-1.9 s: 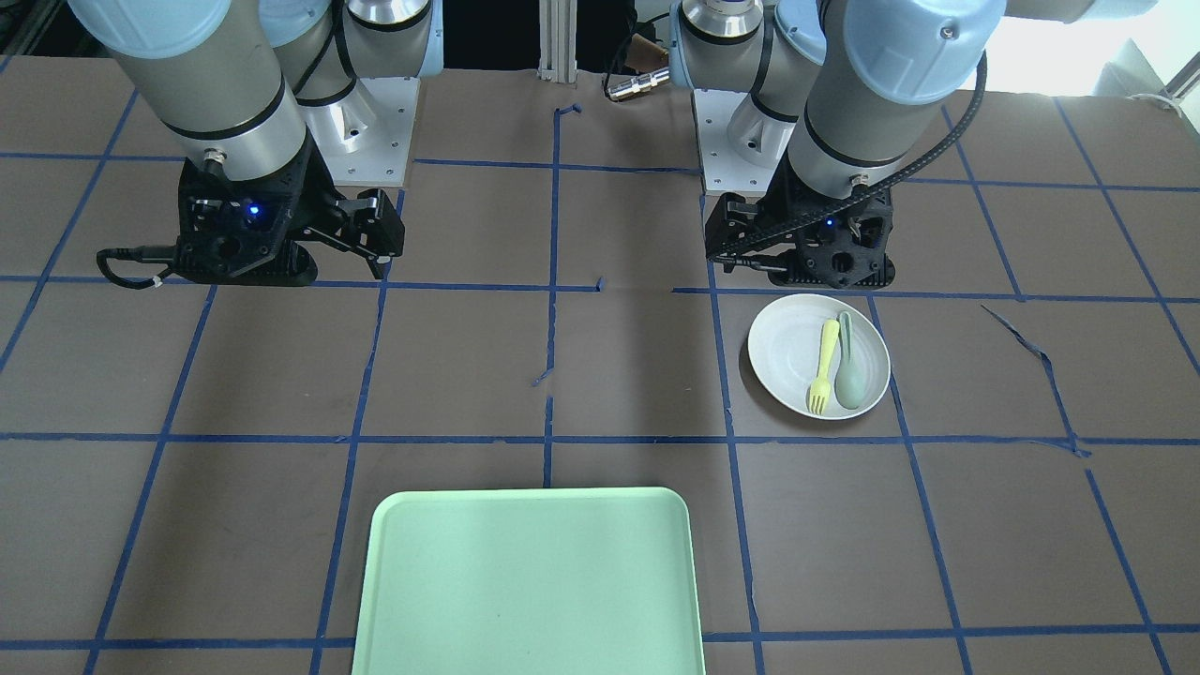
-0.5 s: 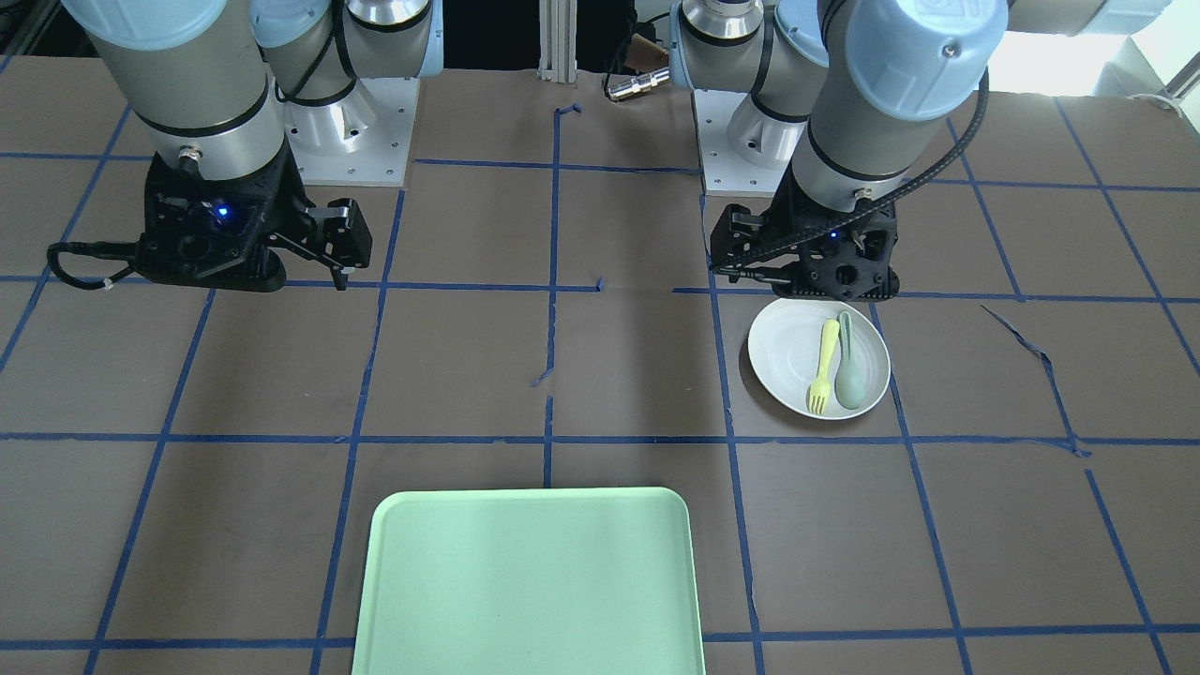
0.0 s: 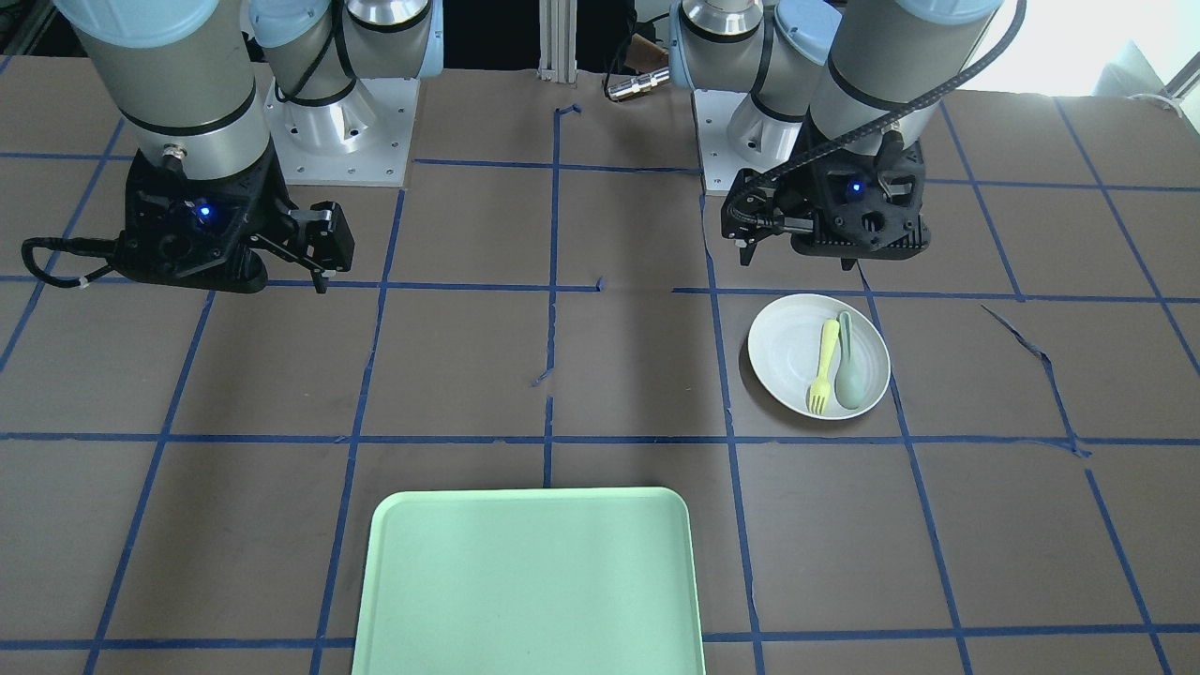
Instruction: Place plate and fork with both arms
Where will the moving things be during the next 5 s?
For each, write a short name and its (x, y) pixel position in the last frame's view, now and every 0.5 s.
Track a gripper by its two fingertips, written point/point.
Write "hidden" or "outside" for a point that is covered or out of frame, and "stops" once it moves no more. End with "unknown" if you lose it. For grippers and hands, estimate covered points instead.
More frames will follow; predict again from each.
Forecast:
white round plate: (819, 356) (819, 356) (819, 356) (819, 356) (819, 356) (819, 356) (819, 356) (823, 356) (817, 355) (760, 413) (691, 486)
yellow plastic fork: (823, 366) (823, 366) (823, 366) (823, 366) (823, 366) (823, 366) (823, 366) (827, 366) (822, 364) (762, 421) (689, 493)
pale green spoon: (849, 366) (849, 366) (849, 366) (849, 366) (849, 366) (849, 366) (849, 366) (851, 366) (844, 367) (785, 423) (714, 493)
robot's left gripper: (838, 265)/(746, 262) (832, 260)/(741, 258) (841, 266)/(754, 265) (939, 307)/(862, 314) (958, 344)/(895, 346) (932, 353)/(884, 350) (905, 351)/(870, 348) (884, 350)/(870, 348) (883, 354)/(878, 353) (892, 347)/(889, 346) (821, 388)/(818, 388)
robot's right gripper: (321, 286)/(217, 276) (320, 285)/(216, 274) (346, 290)/(246, 284) (375, 291)/(279, 290) (382, 302)/(289, 302) (386, 305)/(296, 305) (387, 305)/(298, 305) (386, 306)/(297, 306) (381, 307)/(291, 306) (368, 308)/(276, 306) (359, 308)/(266, 306)

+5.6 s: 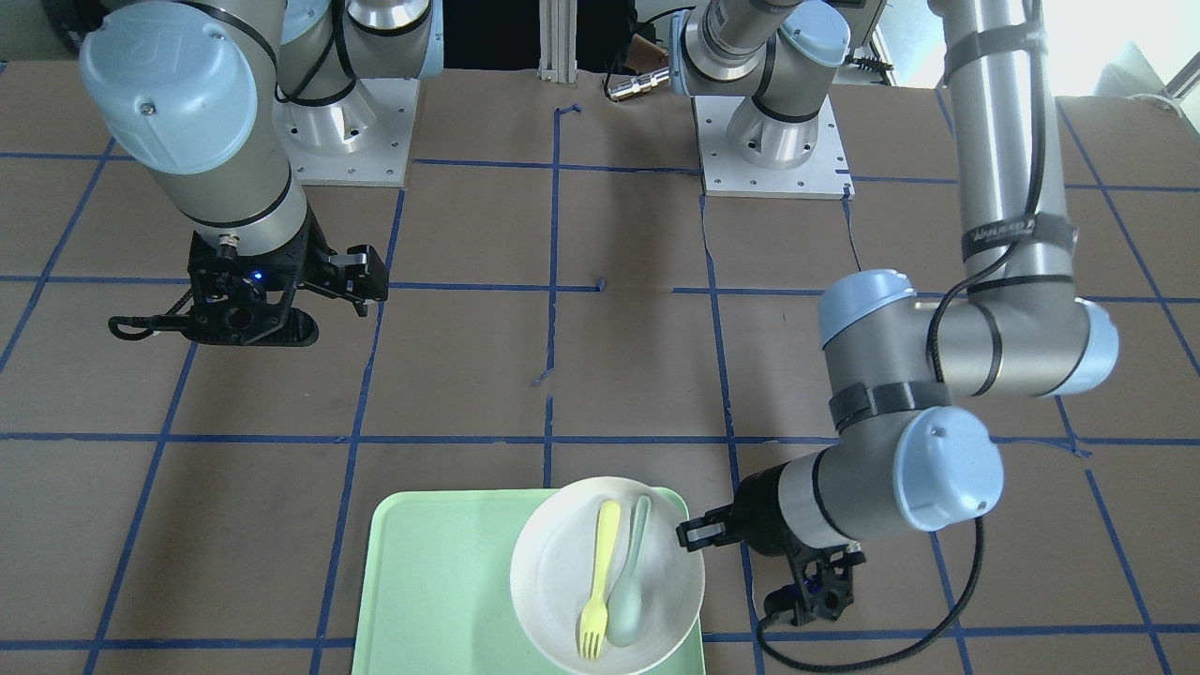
white round plate: (607, 574) (530, 615) (522, 605) (520, 589) stops
yellow plastic fork: (600, 579) (525, 619) (516, 609) (514, 595) stops
pale green spoon: (628, 578) (553, 617) (543, 607) (541, 591) stops
robot's left gripper: (686, 533)/(684, 534) (605, 586)/(602, 587) (590, 569)/(588, 570) (594, 547)/(591, 548) (605, 535)/(586, 543) (690, 523)/(627, 544) (845, 452)/(765, 456) (920, 403)/(839, 404) (919, 383)/(839, 384) (910, 374)/(831, 375) (911, 373)/(833, 375)
robot's right gripper: (361, 309)/(268, 308) (362, 310)/(270, 308) (363, 312)/(271, 309) (363, 313)/(271, 311) (362, 314)/(270, 311) (377, 371)/(285, 367) (429, 474)/(353, 470) (493, 545)/(439, 540) (510, 571)/(460, 566) (518, 573)/(471, 569) (527, 570)/(480, 566)

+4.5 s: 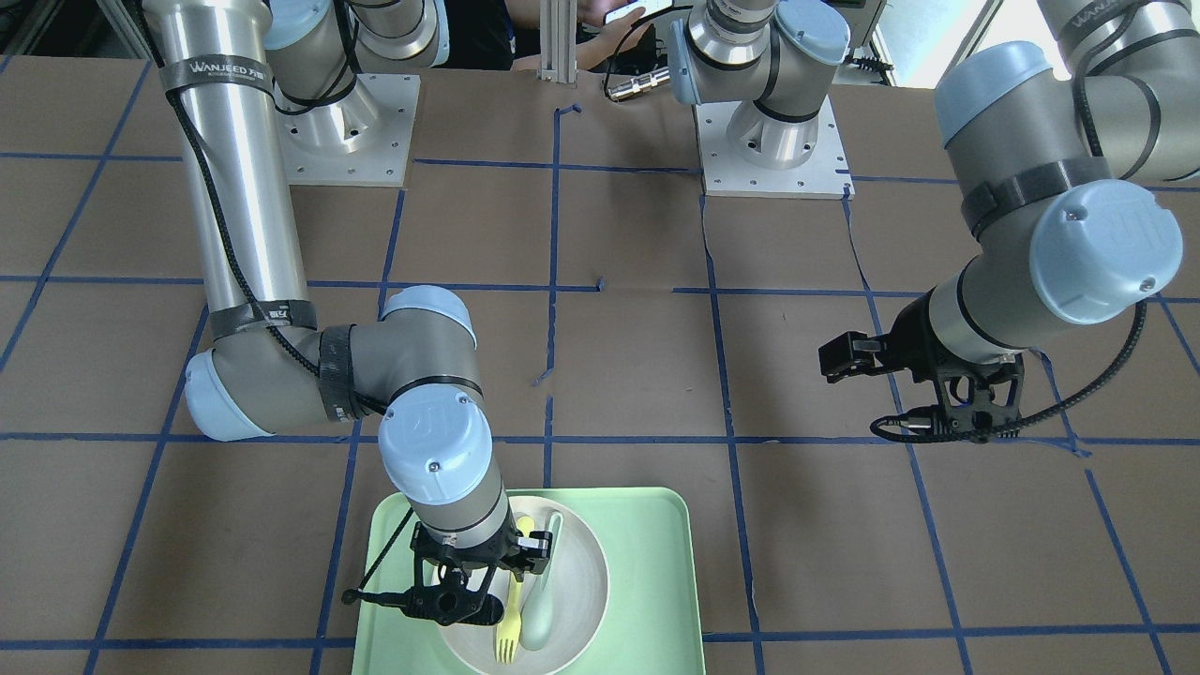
yellow plastic fork: (514, 591) (514, 591) (514, 591) (514, 591) (511, 592) (508, 593) (504, 594) (469, 598) (432, 603) (406, 606) (408, 606)
robot's right gripper: (518, 573)/(471, 569) (527, 570)/(480, 566) (531, 568)/(485, 565) (529, 568)/(487, 565) (529, 568)/(487, 565) (518, 567)/(499, 566) (516, 567)/(499, 565) (506, 568)/(489, 566) (436, 584)/(417, 583) (417, 586)/(398, 587) (420, 584)/(393, 585)

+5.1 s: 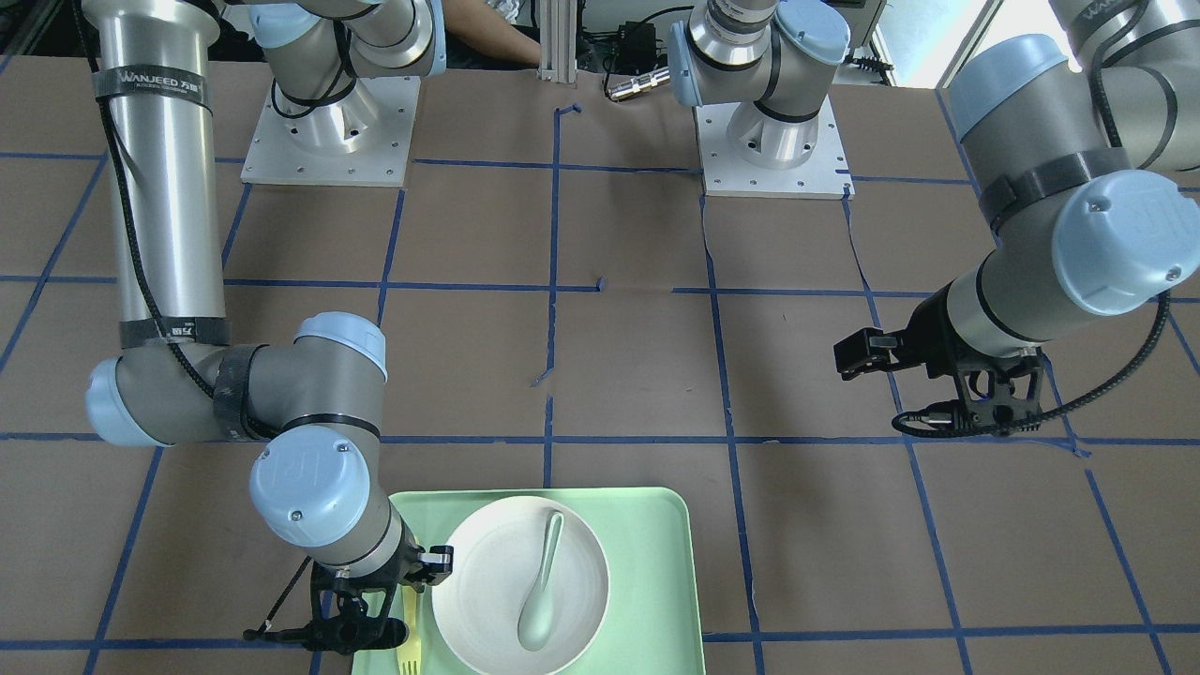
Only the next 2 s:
robot's left gripper: (924, 369)/(846, 372) (917, 363)/(837, 367) (871, 328)/(789, 340) (831, 293)/(747, 300) (825, 281)/(740, 287)
robot's right gripper: (420, 584)/(391, 585) (411, 536)/(327, 537) (383, 400)/(287, 400) (387, 286)/(289, 285) (406, 258)/(312, 258)

